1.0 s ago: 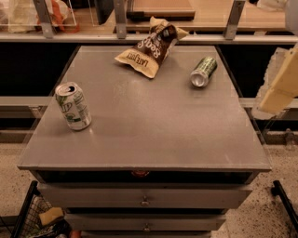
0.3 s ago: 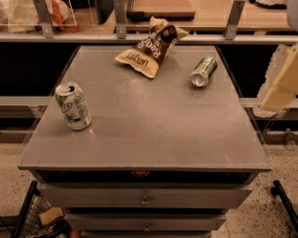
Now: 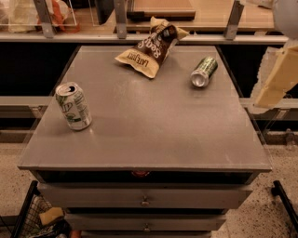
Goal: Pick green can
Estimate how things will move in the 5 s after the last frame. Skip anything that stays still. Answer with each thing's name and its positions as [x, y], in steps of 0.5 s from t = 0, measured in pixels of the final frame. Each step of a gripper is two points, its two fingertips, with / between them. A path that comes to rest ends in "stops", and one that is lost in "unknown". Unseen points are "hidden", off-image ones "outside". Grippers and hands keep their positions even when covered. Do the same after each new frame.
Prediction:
robot gripper: [241, 1]/[251, 112] [230, 5]/[248, 110] [219, 9]/[244, 108] [209, 5]/[238, 101] [183, 6]/[221, 88] [164, 23]/[204, 92] [160, 28]/[201, 94] [158, 36]/[199, 96] [157, 49]/[198, 99] [160, 55]/[203, 100] [175, 54]/[219, 94]

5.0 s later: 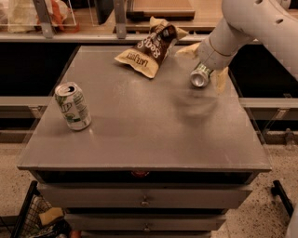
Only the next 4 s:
green can: [204, 72] [204, 72] [204, 72] [204, 72] [204, 72] [201, 68] [198, 63] [203, 56] [209, 48]
robot gripper: [175, 54]/[219, 94] [175, 53]/[218, 93] [174, 54]/[218, 91] [172, 56]/[218, 89] [175, 60]/[217, 86] [183, 62]/[208, 79] [183, 60]/[203, 74] [189, 53]/[210, 67] [195, 45]/[216, 59]

